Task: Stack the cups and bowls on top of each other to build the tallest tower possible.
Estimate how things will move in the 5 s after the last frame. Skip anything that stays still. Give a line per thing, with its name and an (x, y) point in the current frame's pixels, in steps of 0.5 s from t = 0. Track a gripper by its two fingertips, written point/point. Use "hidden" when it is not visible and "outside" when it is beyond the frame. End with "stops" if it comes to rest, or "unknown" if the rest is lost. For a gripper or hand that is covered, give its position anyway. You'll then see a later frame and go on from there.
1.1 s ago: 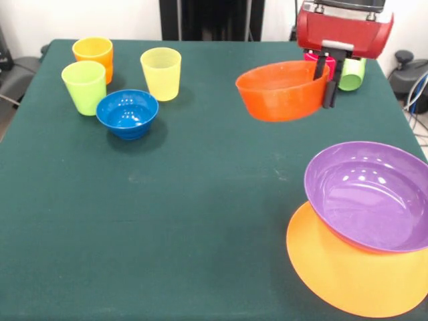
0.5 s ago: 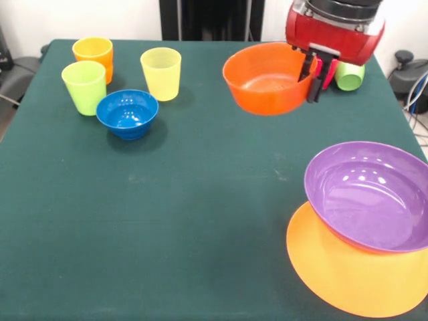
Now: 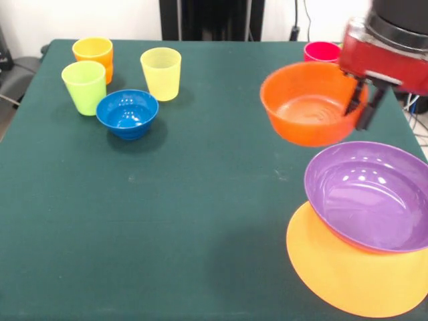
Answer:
orange bowl: (314, 104) (377, 128) (398, 156) (387, 176) (389, 184) (396, 184) (401, 181) (395, 182) (390, 185) (378, 199) (378, 199)
red gripper with black fingers: (344, 120)/(360, 128) (404, 147)/(417, 155) (423, 177)/(427, 186) (415, 196)/(427, 206) (415, 204)/(427, 213) (421, 203)/(427, 213) (424, 199)/(427, 209) (417, 201)/(427, 211) (415, 200)/(427, 213) (415, 189)/(427, 217) (426, 168)/(427, 195)

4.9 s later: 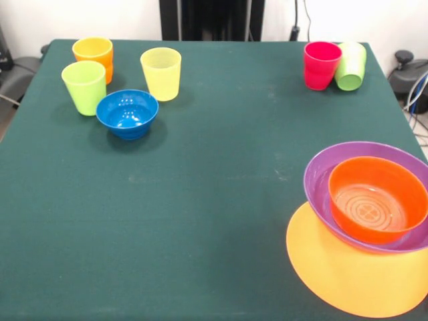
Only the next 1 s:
red gripper with black fingers: (427, 174)/(427, 201) (419, 146)/(427, 171) (393, 134)/(427, 156)

